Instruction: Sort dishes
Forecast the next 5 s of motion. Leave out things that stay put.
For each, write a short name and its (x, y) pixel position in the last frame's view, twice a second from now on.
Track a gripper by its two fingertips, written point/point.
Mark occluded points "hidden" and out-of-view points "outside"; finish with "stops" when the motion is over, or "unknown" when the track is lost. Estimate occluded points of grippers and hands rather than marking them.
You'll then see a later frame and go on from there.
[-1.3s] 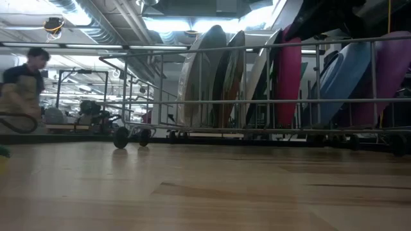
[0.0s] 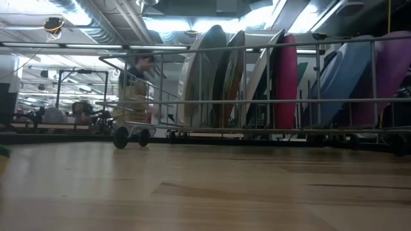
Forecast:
left gripper: outside outside (105, 33)/(102, 21) (111, 47)/(111, 35) (113, 42)/(111, 32) (103, 41)/(101, 31) (98, 45)/(97, 35) (96, 51)/(95, 42) (94, 58)/(92, 50) stops
right gripper: outside outside (338, 5)/(344, 2) outside outside (354, 13)/(366, 5) (366, 31)/(384, 25) (377, 46)/(396, 40) (383, 54)/(399, 47) stops

